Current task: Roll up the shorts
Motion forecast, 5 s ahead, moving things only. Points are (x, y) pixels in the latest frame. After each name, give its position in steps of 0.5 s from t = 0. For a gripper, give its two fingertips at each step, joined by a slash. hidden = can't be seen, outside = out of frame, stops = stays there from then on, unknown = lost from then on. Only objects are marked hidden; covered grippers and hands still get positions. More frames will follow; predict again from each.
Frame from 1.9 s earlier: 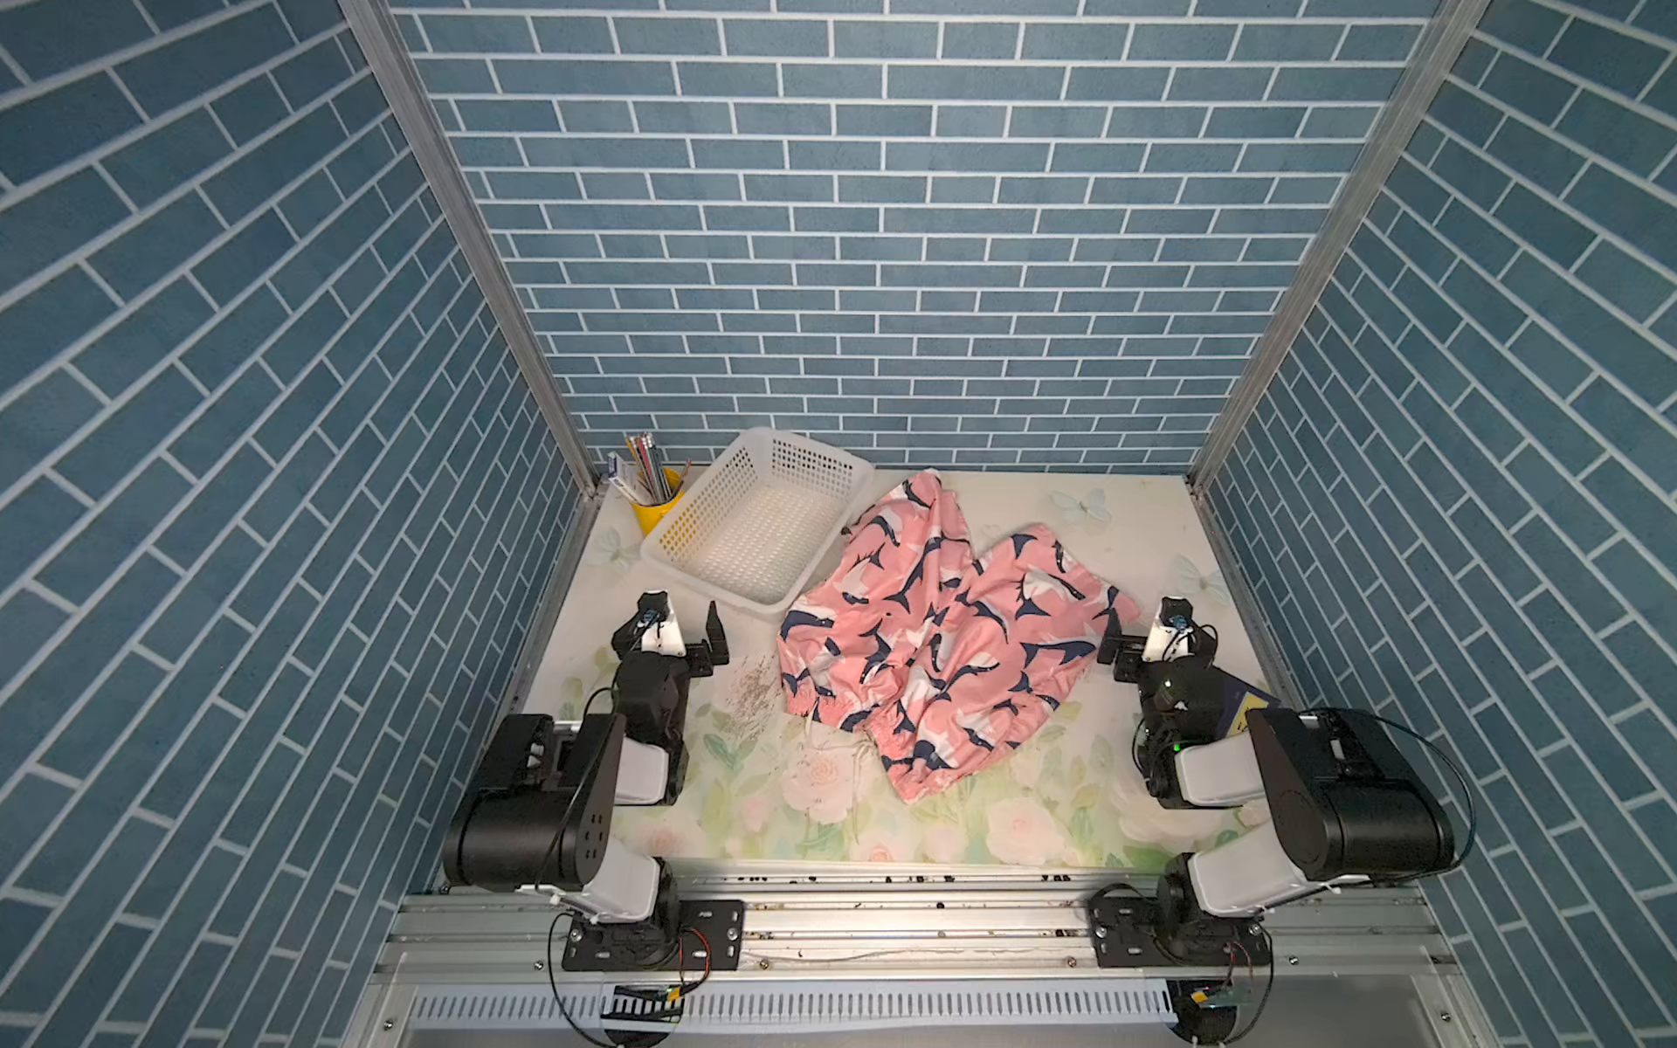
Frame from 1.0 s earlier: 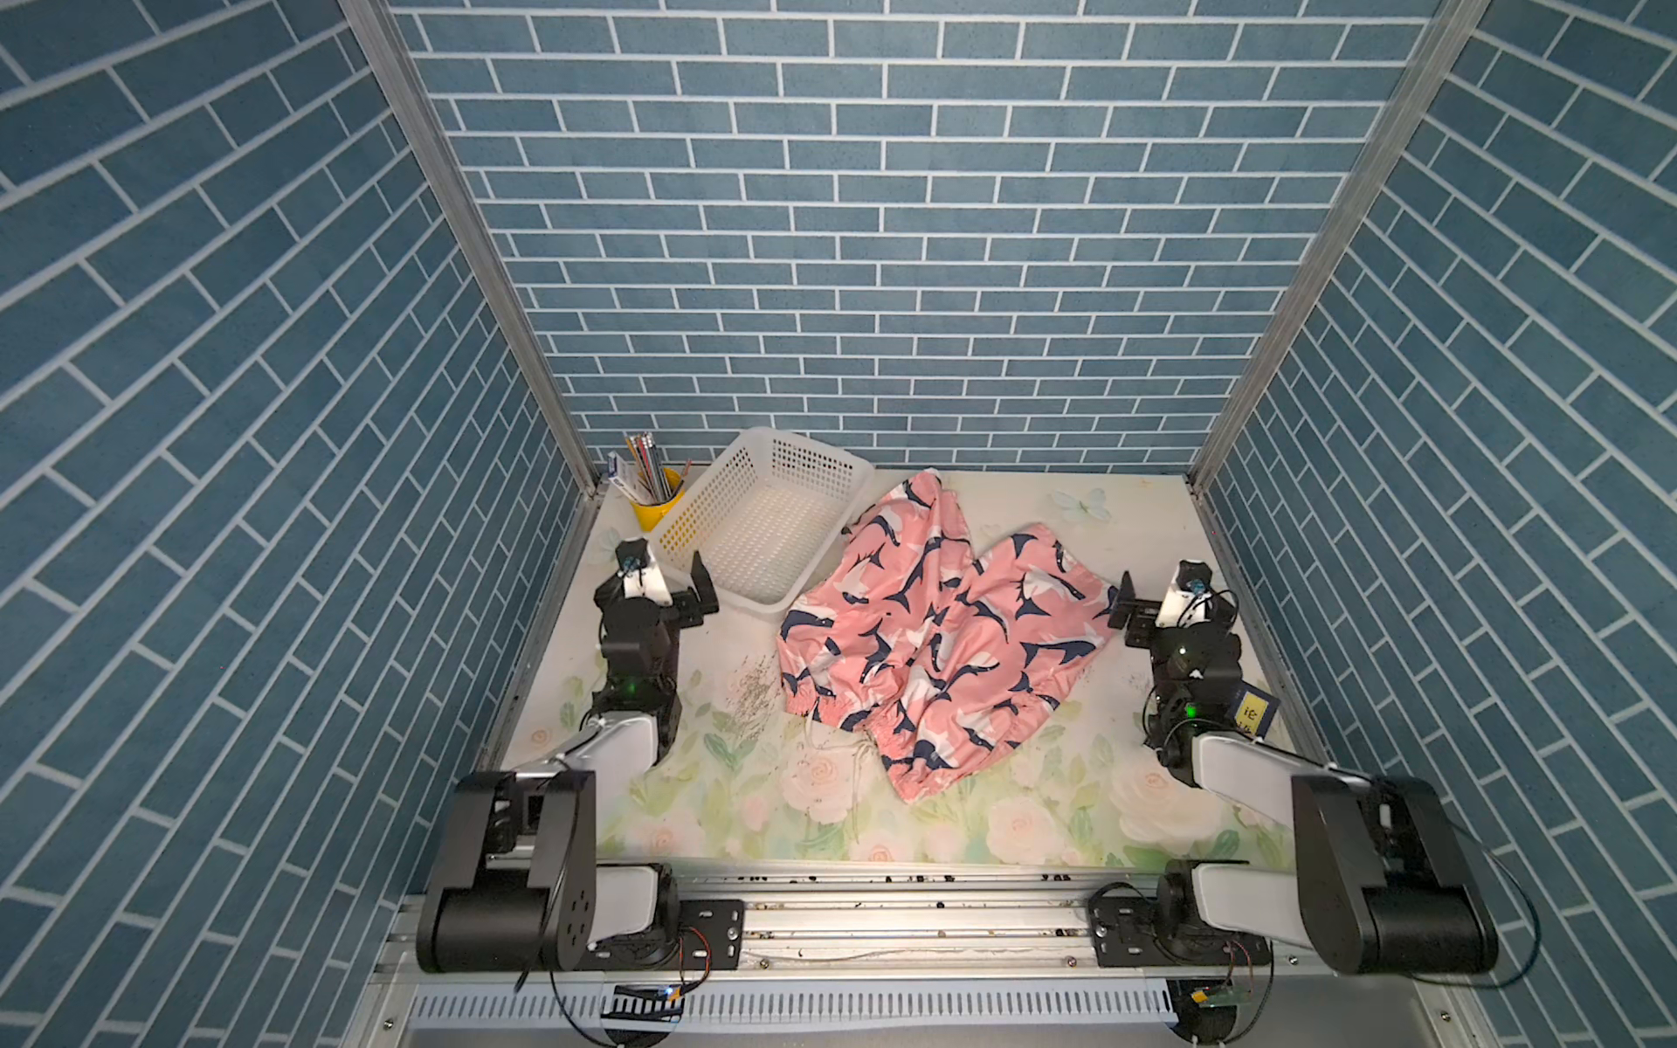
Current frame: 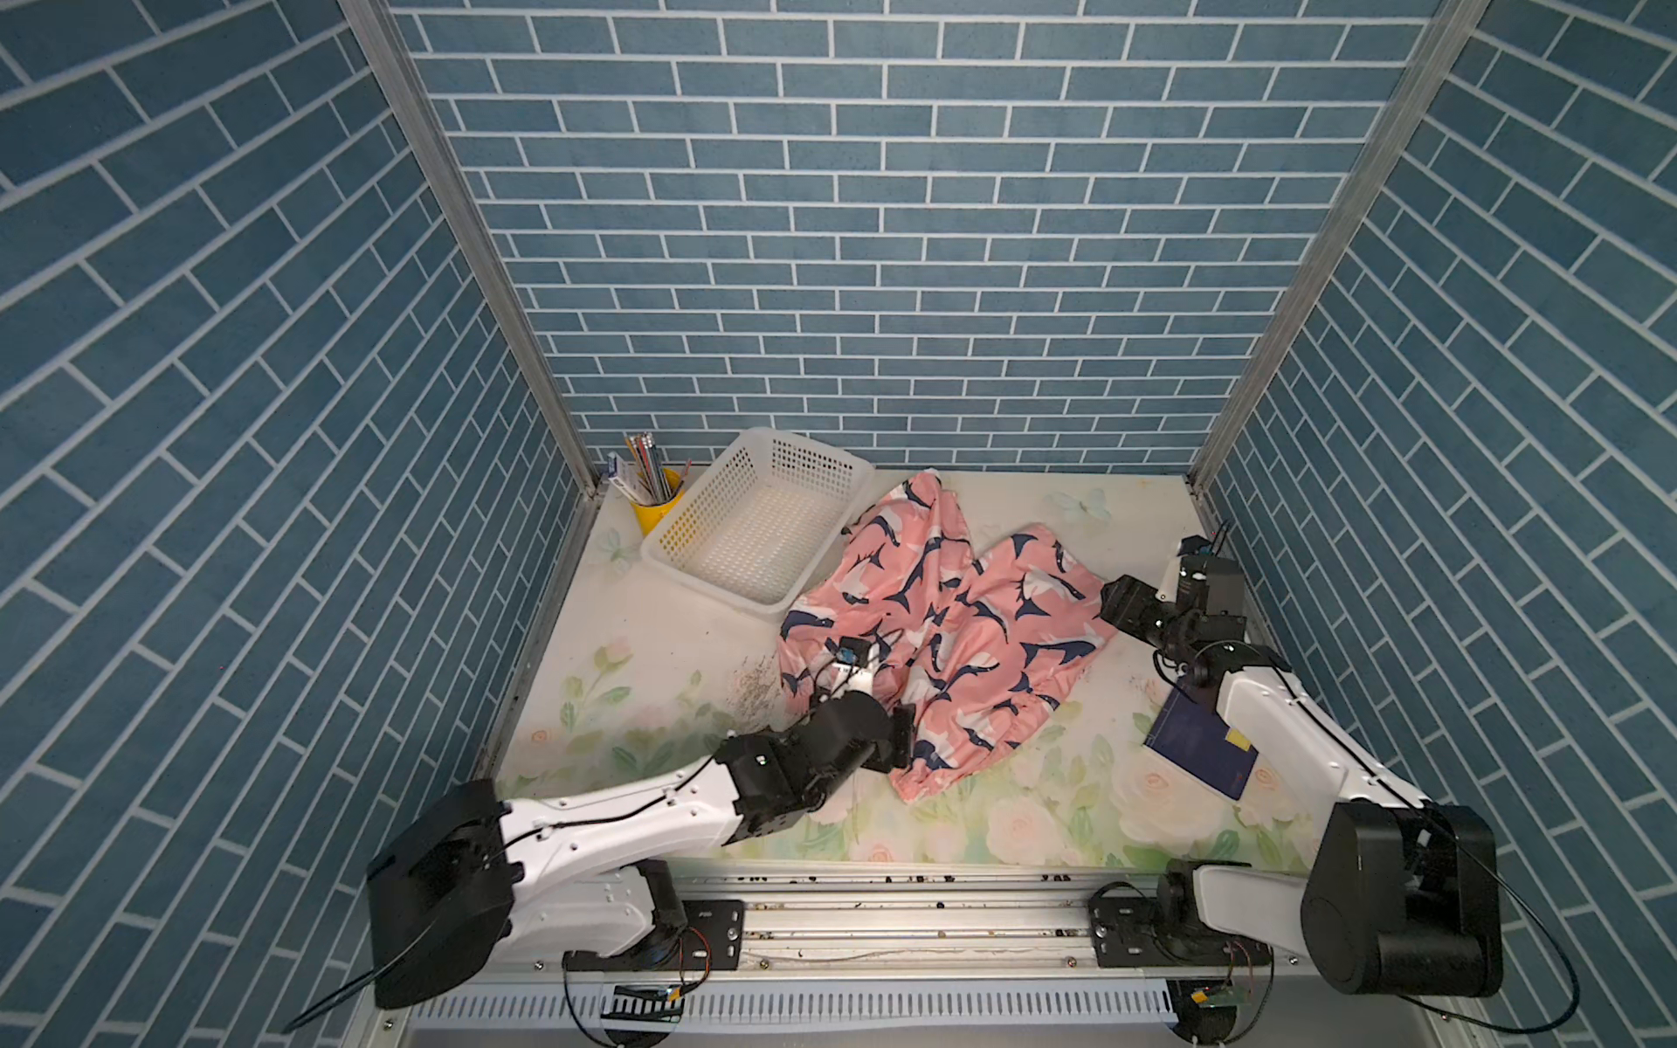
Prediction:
pink shark-print shorts: (943, 637) (943, 637) (944, 636) (946, 634) (952, 632) (1000, 623) (995, 604) (969, 584) (945, 617) (930, 637) (930, 636)
robot's left gripper: (859, 699)/(914, 711) (889, 756)/(946, 775) (920, 779)/(979, 806) (923, 791)/(959, 814) (967, 790)/(970, 792) (1041, 737)/(1044, 740) (965, 734)/(968, 736) (889, 715)/(892, 716) (854, 750)/(857, 750) (826, 727)/(891, 727) (838, 705)/(898, 710)
robot's right gripper: (1106, 589)/(1147, 609) (1101, 600)/(1141, 622) (1104, 604)/(1143, 628) (1116, 598)/(1149, 625) (1114, 609)/(1114, 610) (1209, 566)/(1209, 567) (1132, 495)/(1132, 496) (972, 421)/(972, 422) (891, 477)/(892, 479) (959, 439)/(977, 456) (1003, 530)/(1028, 547)

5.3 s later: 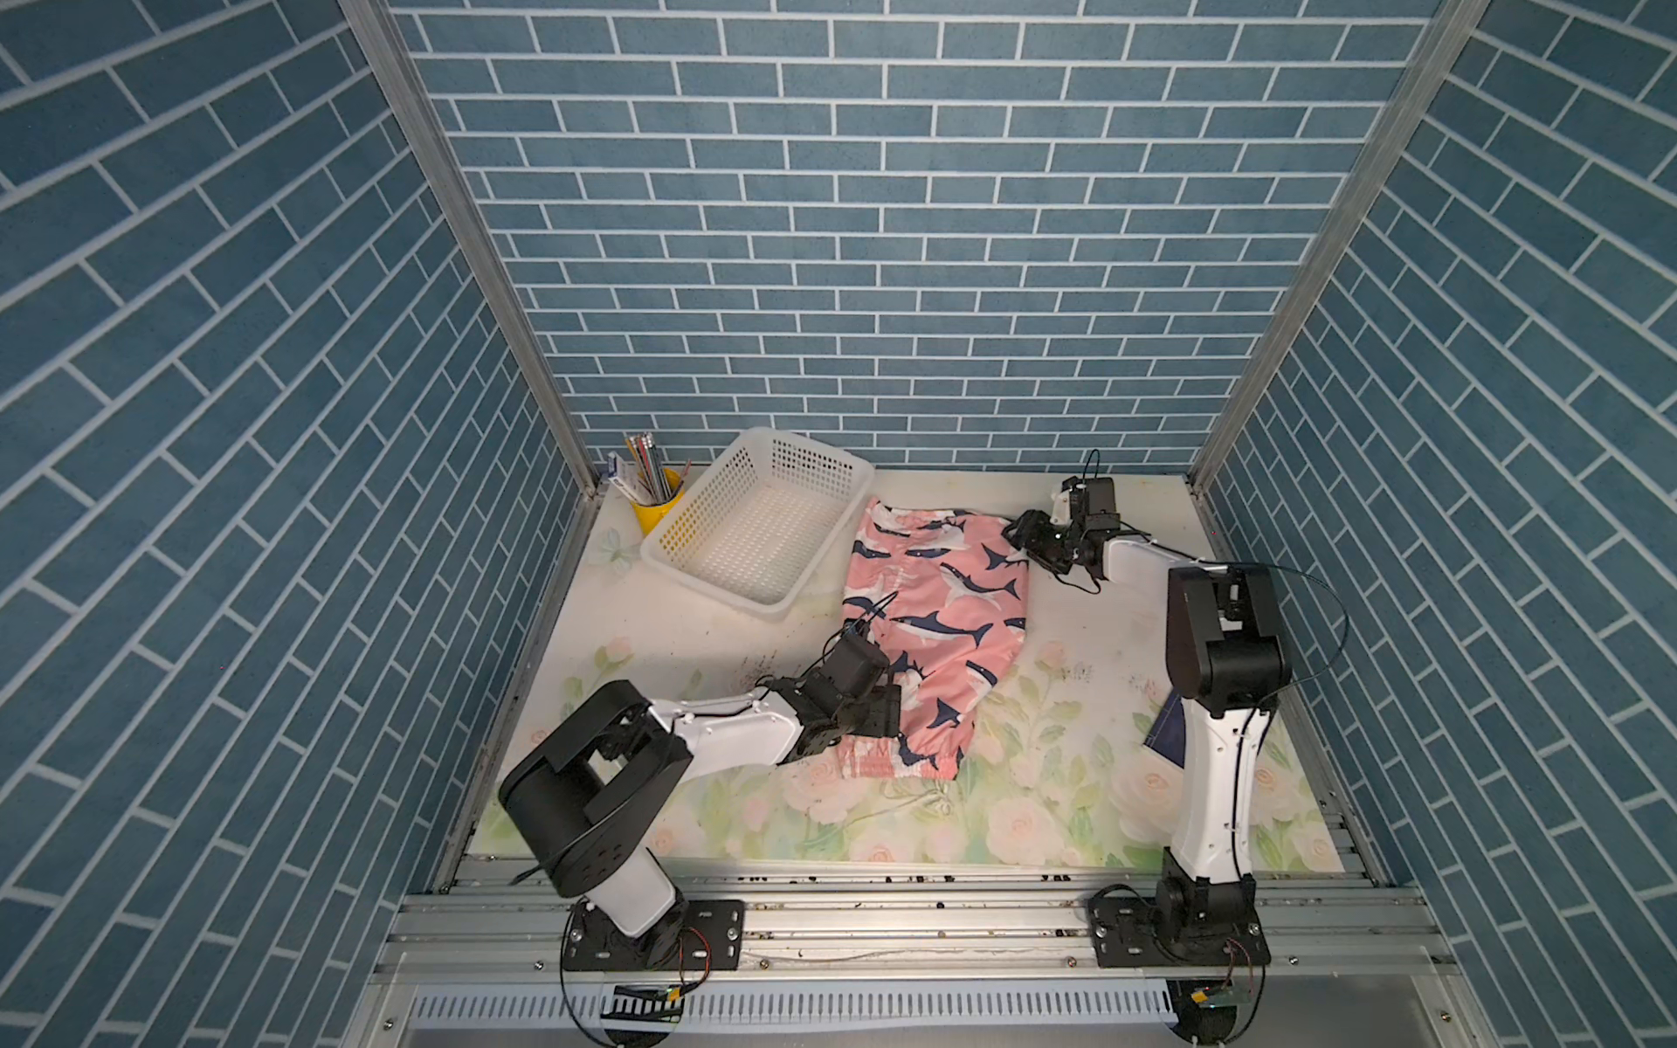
pink shark-print shorts: (930, 634) (959, 605) (980, 597) (977, 597) (977, 597) (979, 598) (981, 600) (982, 595) (979, 576) stops
robot's left gripper: (850, 700)/(899, 705) (890, 674)/(930, 681) (898, 648)/(949, 657) (861, 688)/(909, 696) (872, 712)/(917, 719) (879, 710)/(923, 713) (915, 694)/(944, 693) (933, 691)/(935, 691) (920, 662)/(922, 662) (921, 668)/(924, 667) (900, 668)/(903, 666)
robot's right gripper: (1003, 531)/(1025, 546) (1040, 513)/(1040, 513) (1043, 495)/(1064, 509) (970, 633)/(981, 634) (945, 672)/(947, 672) (945, 682)/(946, 682) (951, 684)/(953, 684) (951, 673)/(970, 675) (945, 718)/(1002, 689) (942, 721)/(993, 685) (956, 690)/(958, 688)

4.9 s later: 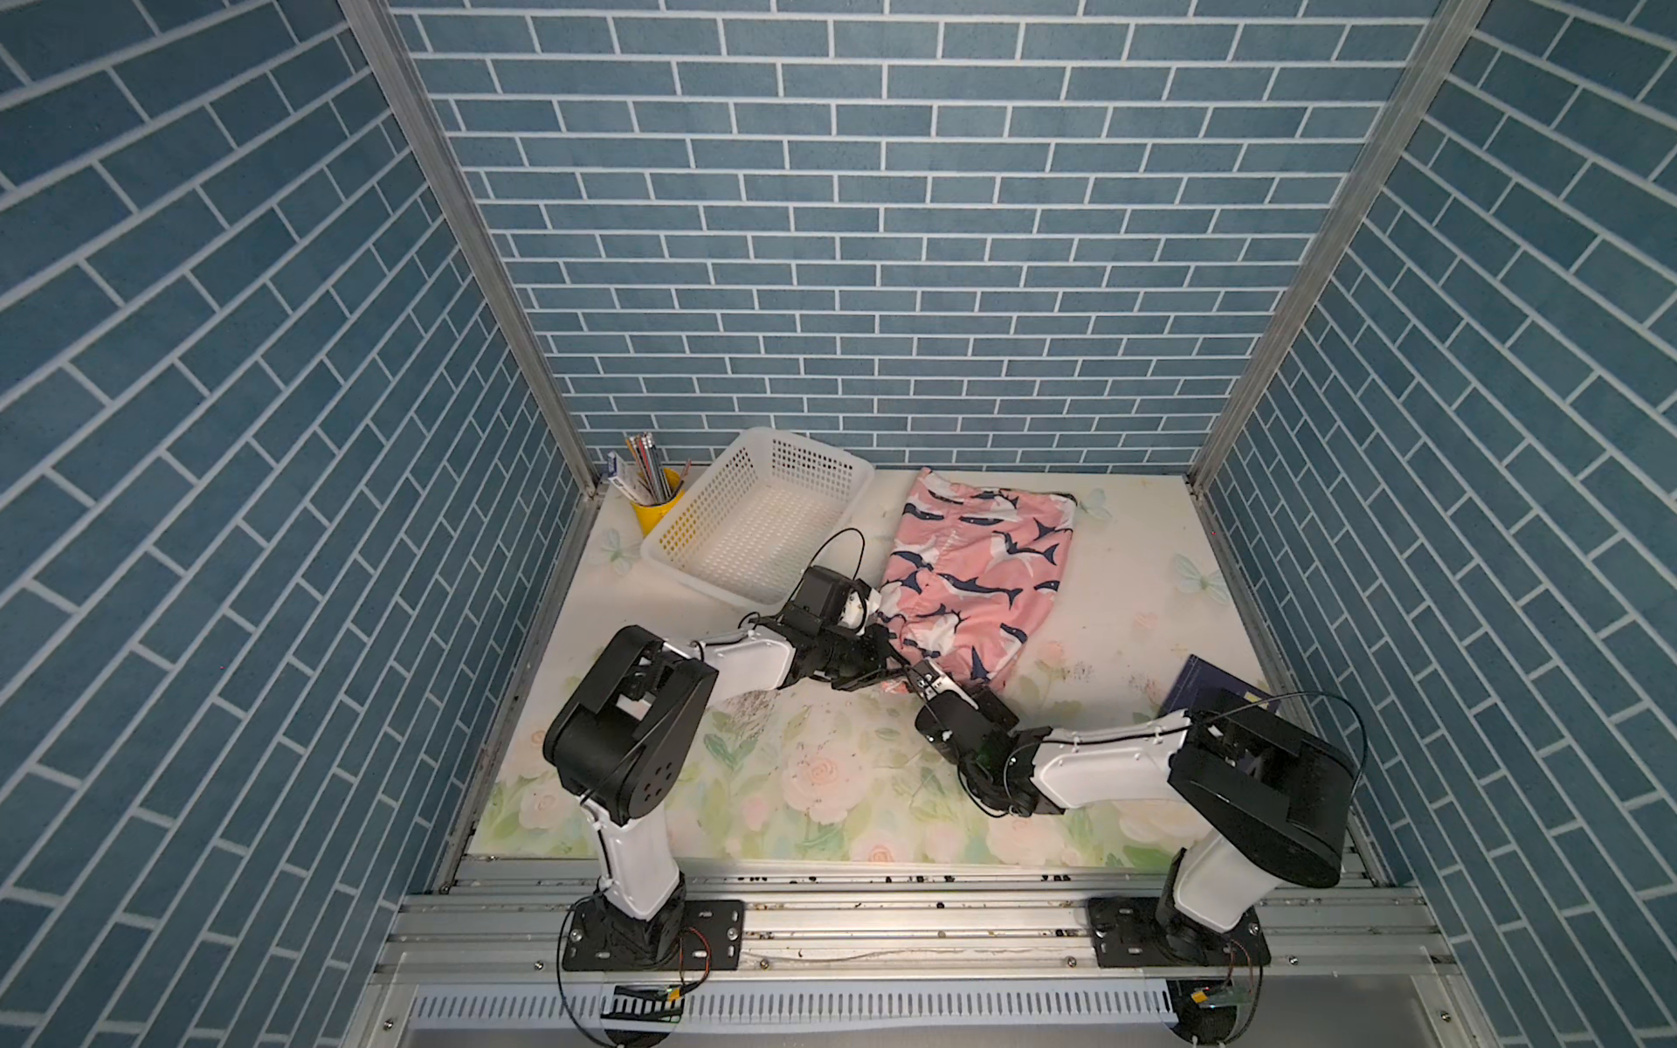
robot's left gripper: (906, 669)/(908, 668) (863, 674)/(876, 668) (827, 635)/(861, 624) (827, 687)/(861, 678) (865, 657)/(897, 651) (854, 656)/(887, 643) (852, 674)/(887, 653) (888, 649)/(894, 645) (872, 652)/(898, 633) (861, 677)/(885, 657) (892, 674)/(917, 648)
robot's right gripper: (962, 693)/(967, 689) (917, 718)/(919, 714) (911, 720)/(913, 718) (912, 713)/(914, 713) (909, 714)/(911, 714) (909, 707)/(911, 707) (909, 707)/(910, 707) (910, 706)/(911, 706) (920, 700)/(921, 700) stops

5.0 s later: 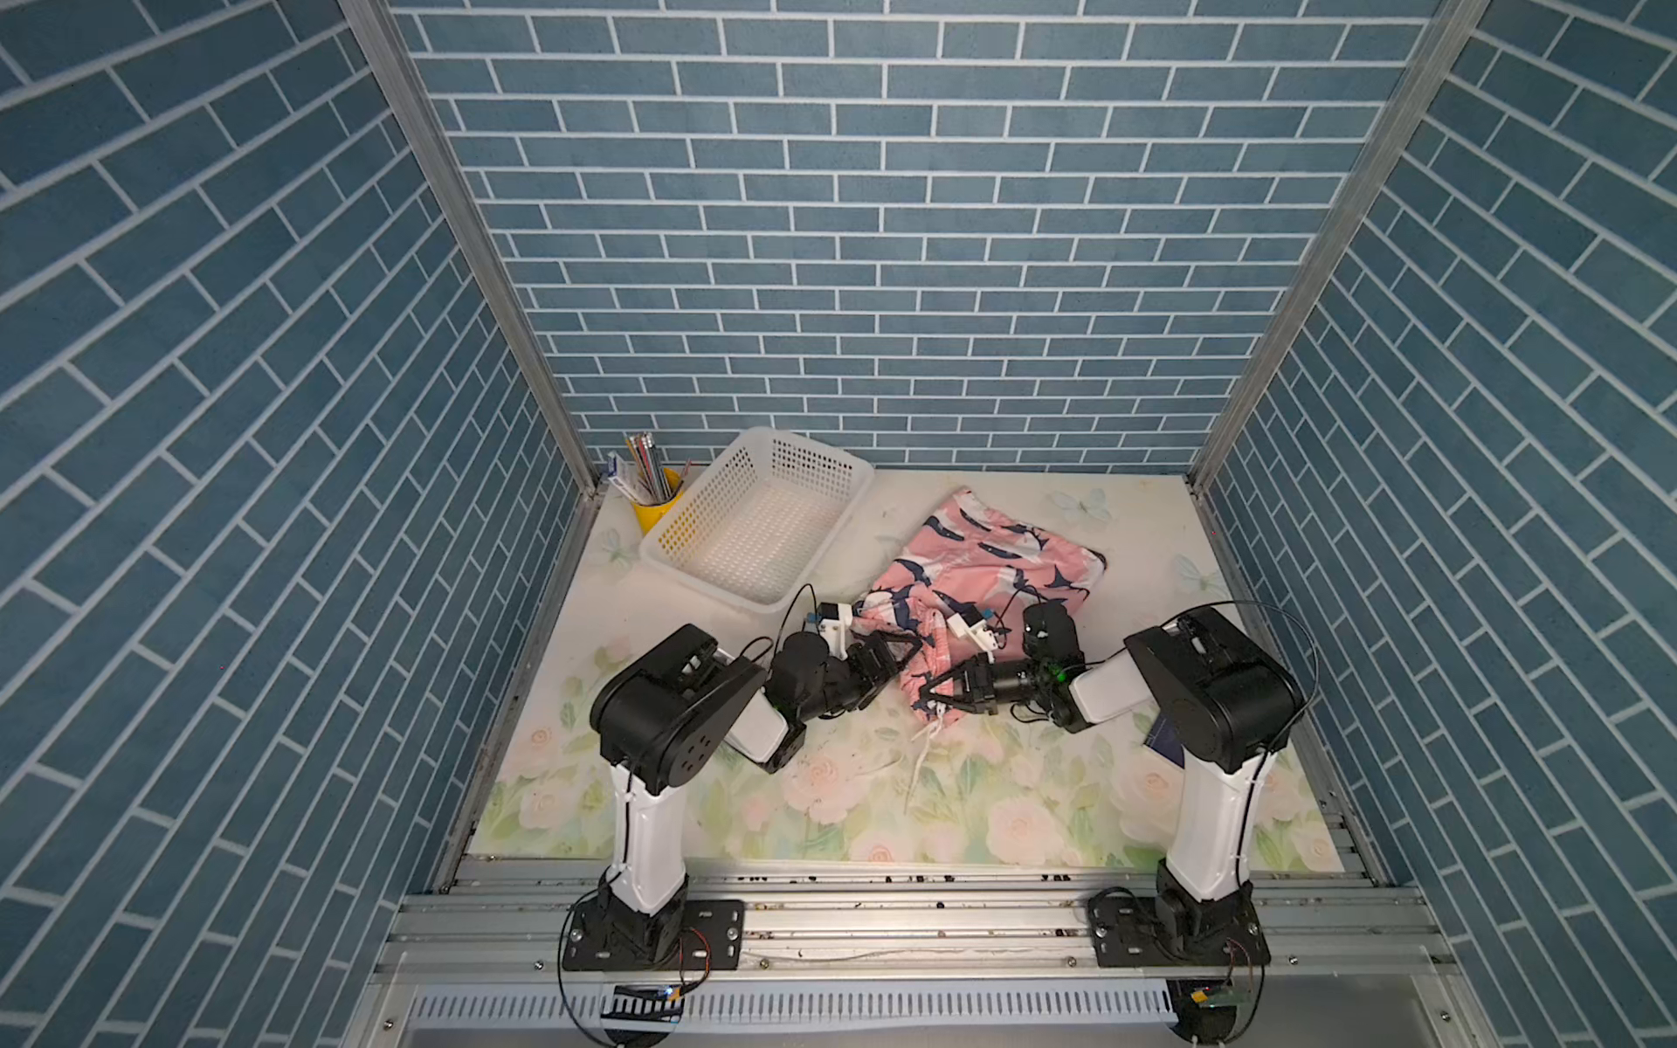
robot's left gripper: (896, 671)/(920, 645) (914, 645)/(924, 634) (911, 632)/(914, 630) (896, 646)/(898, 643) (896, 646)/(898, 643) (891, 643)/(893, 641) (868, 649)/(899, 617) (860, 645)/(898, 622) (878, 647)/(917, 629) (911, 627)/(913, 626) (908, 628)/(910, 626)
robot's right gripper: (922, 691)/(922, 692) (924, 691)/(925, 692) (935, 675)/(942, 677) (923, 695)/(950, 675) (912, 717)/(942, 684) (912, 693)/(931, 672) (910, 671)/(913, 669) (921, 690)/(923, 690) (924, 684)/(925, 685) (929, 684)/(930, 686) (921, 662)/(947, 652)

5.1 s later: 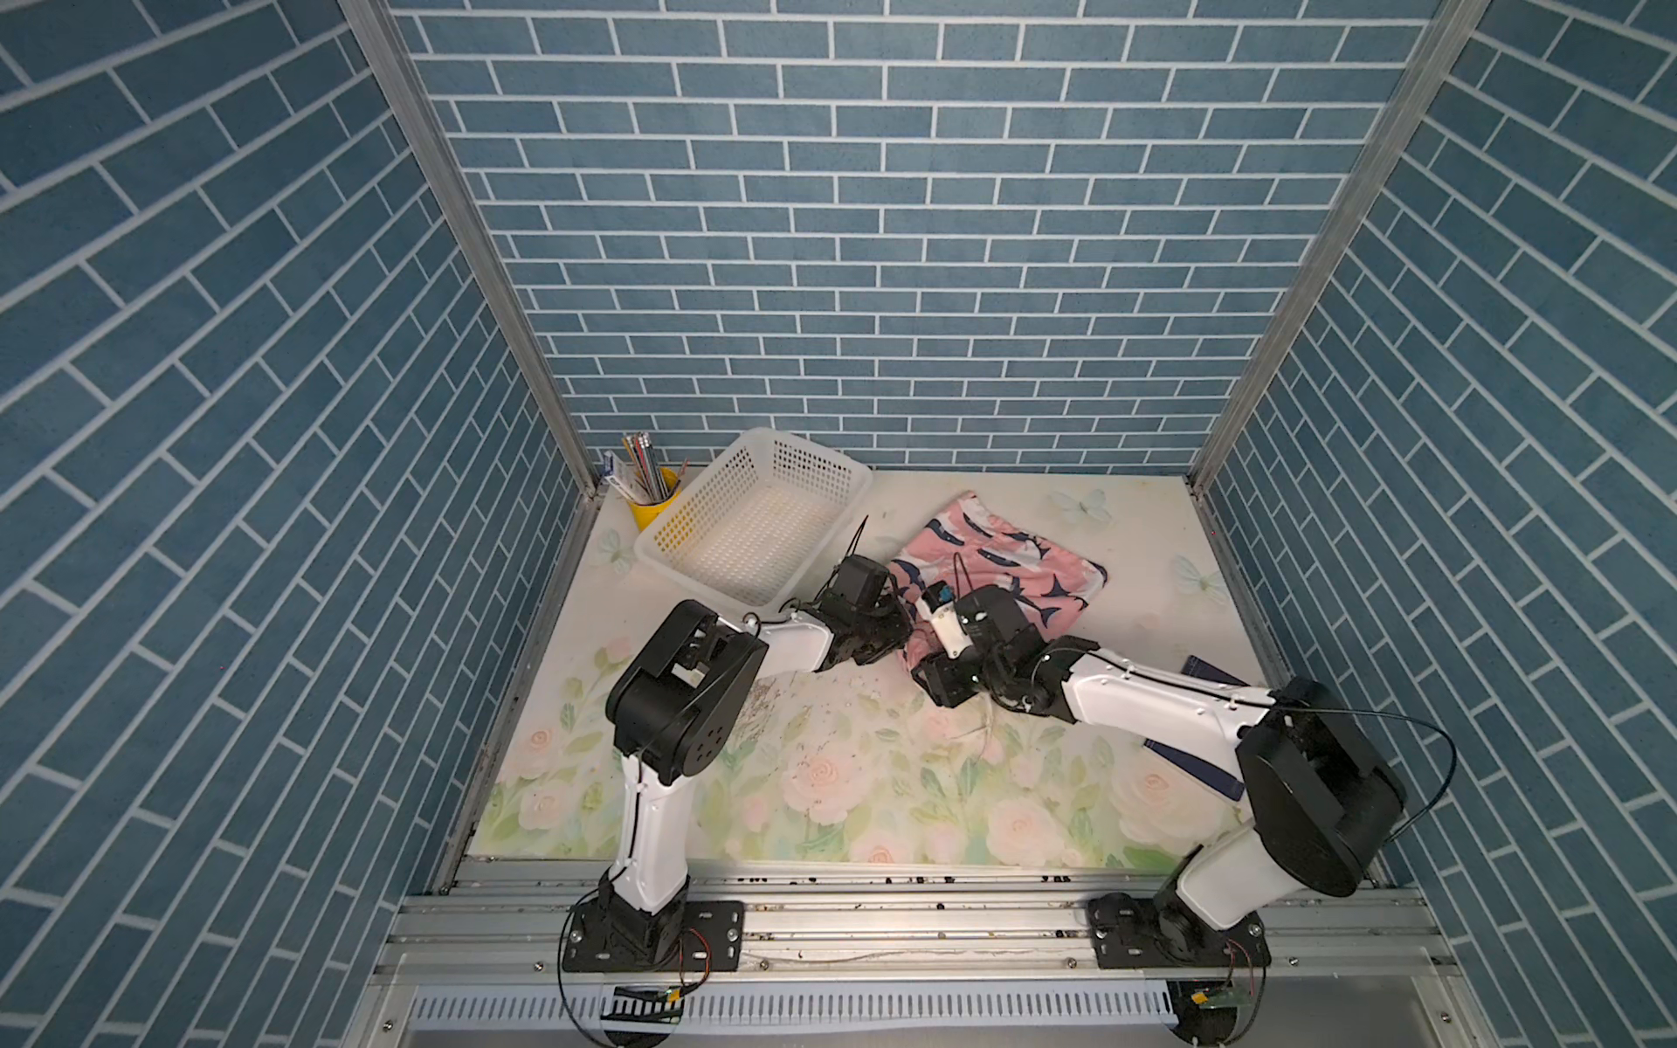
pink shark-print shorts: (988, 592) (989, 592) (990, 592) (990, 593) (981, 626) (977, 650) (981, 652) (986, 651) (992, 647) (997, 640) (1000, 633)
robot's left gripper: (907, 630)/(909, 628) (903, 637)/(906, 636) (905, 639)/(908, 637) (911, 636)/(914, 634) (882, 640)/(916, 615) (865, 626)/(905, 606) (854, 656)/(896, 637) (887, 636)/(907, 626) (910, 616)/(912, 615) (909, 627)/(912, 626) (914, 631)/(916, 629)
robot's right gripper: (916, 672)/(943, 657) (952, 645)/(991, 621) (906, 705)/(943, 652) (921, 697)/(942, 662) (907, 691)/(909, 688) (928, 703)/(930, 702) (927, 713)/(929, 712) (929, 713)/(931, 713) (932, 702)/(957, 690) (906, 716)/(954, 670) (922, 704)/(950, 674)

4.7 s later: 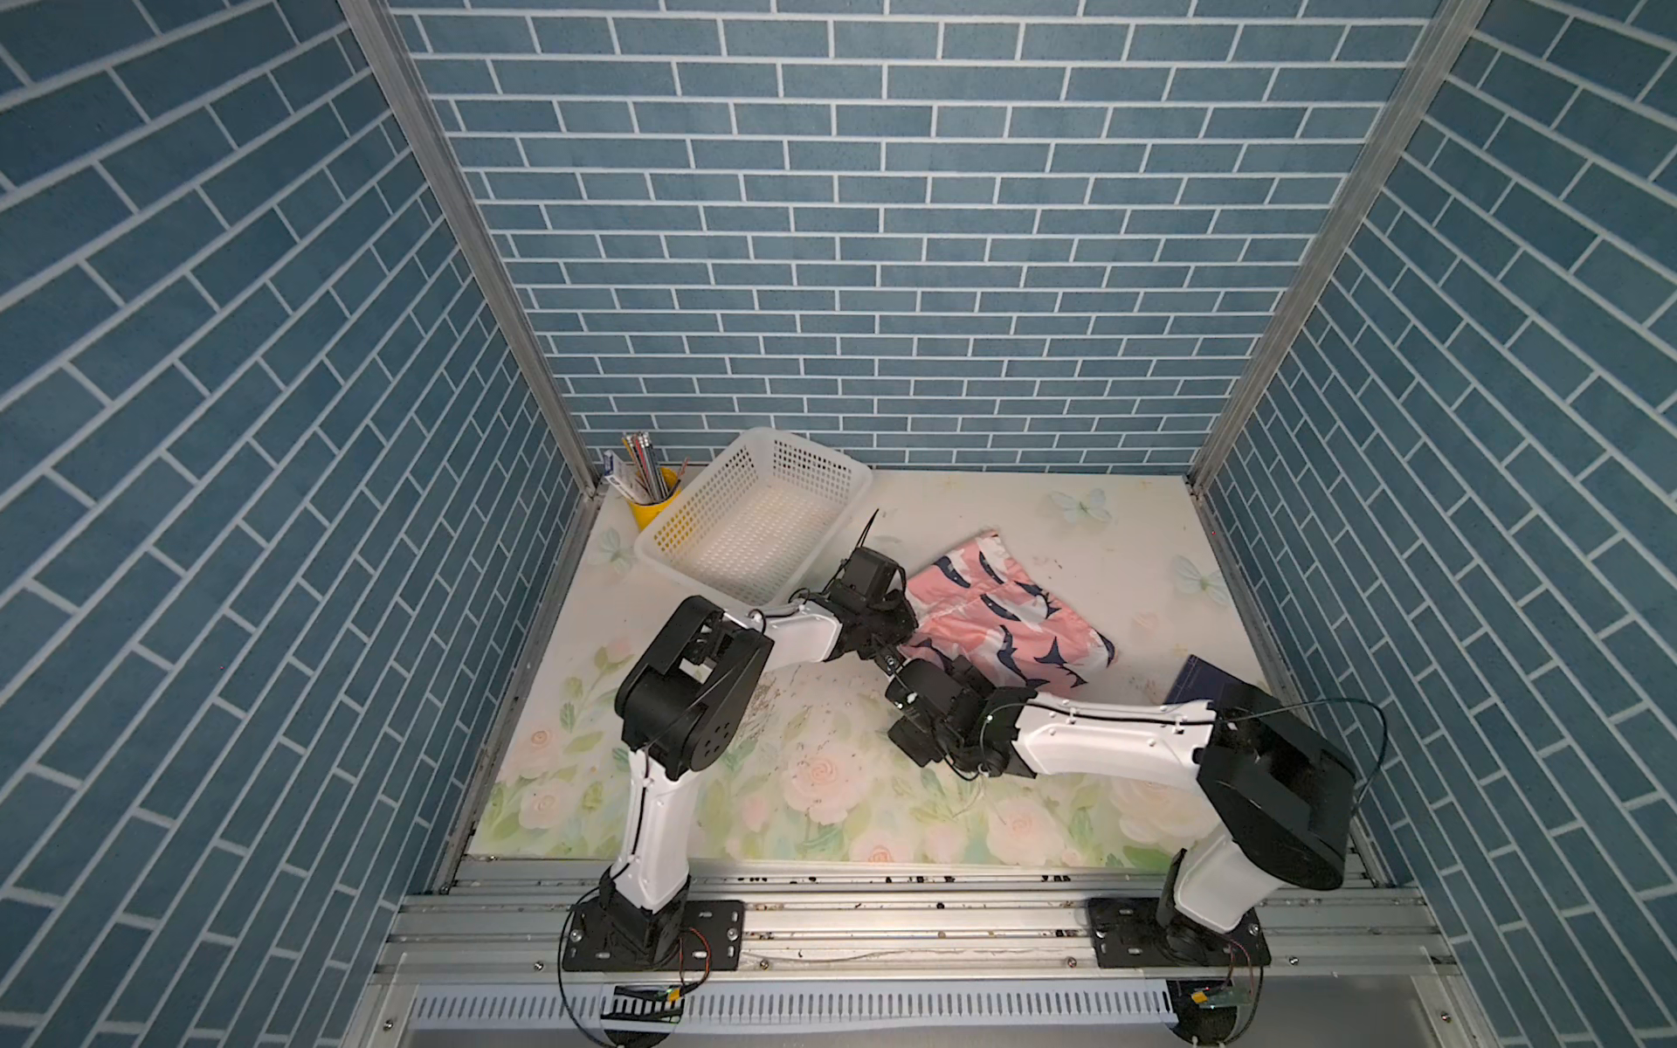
robot's left gripper: (911, 629)/(914, 627) (914, 631)/(916, 629) (886, 612)/(924, 589) (893, 627)/(932, 607) (922, 621)/(939, 611) (930, 608)/(932, 606) (927, 611)/(930, 609) (928, 614)/(930, 611) (907, 611)/(940, 585) (887, 620)/(926, 600) (903, 621)/(929, 609)
robot's right gripper: (908, 720)/(953, 672) (934, 690)/(938, 686) (940, 685)/(945, 683) (945, 686)/(947, 687) (944, 687)/(946, 688) (953, 664)/(978, 661) (938, 702)/(981, 664) (959, 688)/(972, 674) (946, 683)/(951, 680) stops

